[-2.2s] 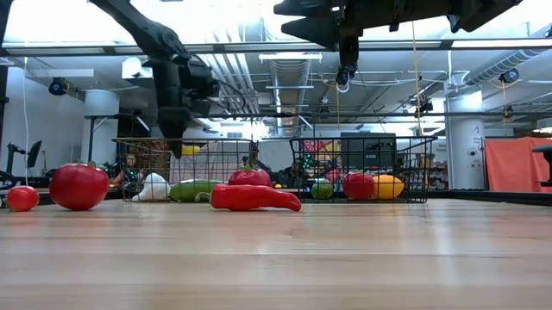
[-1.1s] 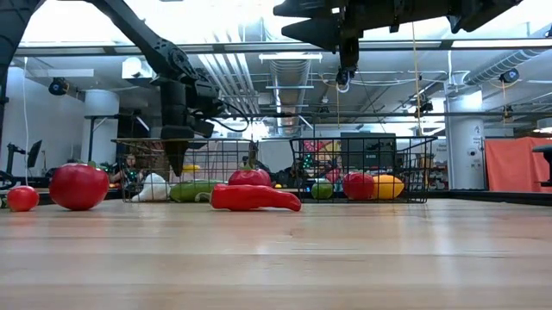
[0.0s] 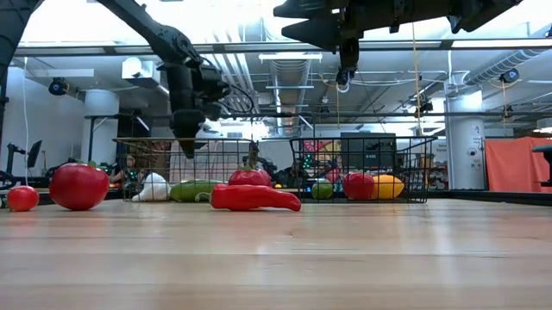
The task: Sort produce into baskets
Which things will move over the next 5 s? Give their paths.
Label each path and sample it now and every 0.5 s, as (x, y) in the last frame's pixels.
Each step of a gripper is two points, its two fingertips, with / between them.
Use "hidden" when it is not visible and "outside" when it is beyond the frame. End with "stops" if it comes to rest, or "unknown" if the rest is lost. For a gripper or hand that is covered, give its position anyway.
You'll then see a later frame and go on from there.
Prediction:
large red tomato: (79, 186) (79, 186) (79, 186) (79, 186) (79, 186) (79, 186) (79, 186) (79, 186) (79, 186) (83, 187) (98, 172)
robot's left gripper: (190, 157)/(191, 157) (208, 112)/(210, 109) (195, 90)/(196, 85) (174, 105)/(175, 97) (94, 138)/(98, 135) (91, 149)/(95, 148) (89, 153)/(93, 153) (70, 160)/(79, 162) (74, 168)/(82, 172) (81, 187)/(89, 191) (94, 178)/(94, 180)
robot's right gripper: (275, 15)/(282, 32) (276, 30)/(284, 45) (278, 37)/(285, 52) (282, 64)/(290, 74) (302, 76)/(311, 83) (300, 74)/(308, 82) (300, 75)/(307, 82) (302, 81)/(309, 87) (303, 83)/(310, 89) (301, 81)/(308, 87) (300, 79)/(307, 85)

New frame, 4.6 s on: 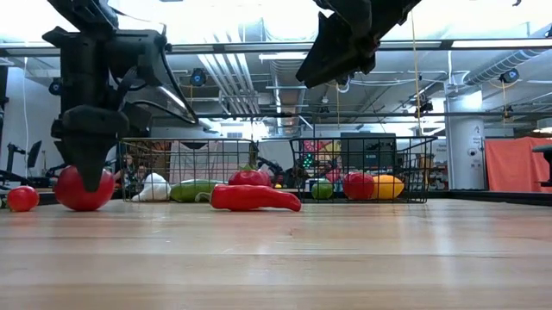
large red tomato: (85, 187) (101, 169) (229, 67) (272, 90) (316, 114) (317, 133) (313, 136) (312, 137) (312, 137) (312, 137) (318, 134)
robot's left gripper: (81, 189)/(90, 193) (104, 171)/(100, 170) (231, 76)/(224, 64) (292, 73)/(296, 69) (313, 112)/(320, 112) (313, 130)/(321, 131) (310, 135)/(317, 135) (308, 136)/(315, 136) (309, 135)/(317, 136) (309, 136)/(317, 135) (314, 134)/(321, 131)
robot's right gripper: (300, 79)/(307, 85) (301, 80)/(308, 86) (339, 51)/(342, 60) (353, 16)/(357, 29) (353, 17)/(357, 30) (354, 21)/(358, 33) stops

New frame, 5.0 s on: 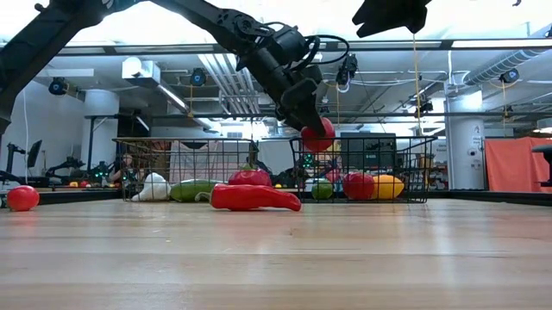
large red tomato: (318, 134) (319, 155) (320, 177) (322, 185) stops
robot's left gripper: (314, 134)/(321, 131) (314, 134)/(321, 131) (312, 135)/(321, 131) (315, 108)/(321, 96) (286, 67)/(288, 48) (235, 49)/(227, 9) (217, 43)/(209, 1) (229, 52)/(224, 14) (243, 64)/(241, 30) (246, 67)/(245, 35) (252, 60)/(248, 27)
robot's right gripper: (354, 23)/(358, 35) (354, 23)/(358, 35) (354, 24)/(358, 35) (355, 24)/(359, 36) (363, 34)/(367, 47) (366, 38)/(365, 57) outside outside outside outside (460, 91)/(449, 96)

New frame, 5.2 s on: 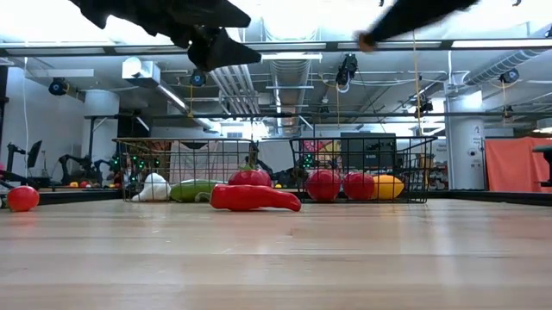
small brown vegetable: (366, 41) (310, 46) (310, 44) (311, 44) (310, 46) (309, 53) (292, 55) (210, 90) (193, 120) (176, 150) (176, 156)
robot's left gripper: (257, 55)/(247, 23) (270, 61)/(264, 23) (297, 55)/(304, 14) (316, 62)/(328, 23) (314, 65)/(322, 40) (317, 55)/(320, 46) (300, 55)/(302, 51) (212, 90)/(213, 89) (179, 138)/(181, 137) (177, 154)/(178, 154) (176, 160)/(178, 161)
robot's right gripper: (370, 42)/(370, 45) (311, 51)/(315, 43) (310, 51)/(314, 42) (311, 52)/(314, 42) (310, 51)/(313, 42) (309, 54)/(312, 44) (302, 46)/(309, 32) (290, 27)/(301, 16) (286, 44)/(297, 34) (285, 48)/(296, 38) (285, 49)/(296, 39)

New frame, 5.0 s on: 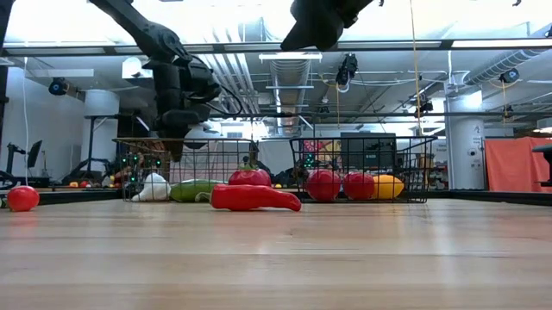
small brown vegetable: (176, 156) (178, 158) (179, 157) (181, 156) (185, 155) (188, 154) (210, 131) (197, 141) hidden hidden hidden
robot's left gripper: (176, 160)/(178, 161) (178, 160)/(180, 160) (178, 160)/(181, 160) (178, 160)/(182, 160) (186, 156)/(192, 154) (185, 156)/(193, 154) (209, 138)/(215, 129) (194, 141)/(203, 140) (193, 139)/(203, 136) (206, 98)/(213, 89) (185, 75)/(187, 61)
robot's right gripper: (285, 49)/(296, 39) (285, 49)/(296, 39) (285, 50)/(296, 39) (285, 50)/(296, 39) (285, 50)/(296, 39) (285, 50)/(296, 39) (285, 50)/(296, 39) (287, 53)/(298, 42) (287, 53)/(298, 42) (284, 59)/(296, 52) (267, 67)/(277, 72)

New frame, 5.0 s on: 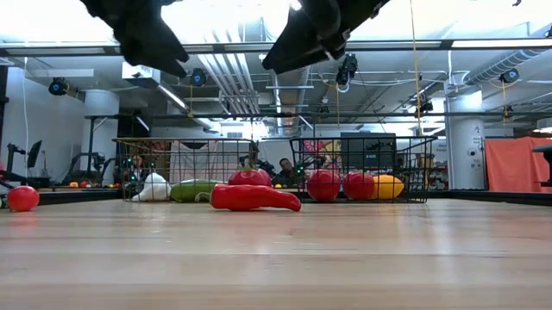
long red pepper: (251, 197) (251, 197) (251, 197) (251, 197) (251, 197) (251, 197) (250, 193) (251, 147) (250, 70) (257, 18) (260, 0)
robot's left gripper: (185, 75)/(187, 61) (165, 72)/(165, 54) (136, 89)/(131, 70) (149, 83)/(150, 68) (156, 80)/(158, 66) (165, 72)/(168, 57) (165, 71)/(168, 56) (183, 59)/(184, 40) (203, 41)/(197, 13) (204, 31)/(196, 3) outside
robot's right gripper: (267, 67)/(277, 72) (285, 103)/(292, 107) (285, 119)/(291, 121) (273, 166)/(284, 160) (273, 200)/(283, 192) (276, 208)/(281, 204) (278, 207)/(280, 205) (278, 162)/(280, 162) (280, 102)/(281, 104) (263, 22)/(263, 28) outside/(259, 1)

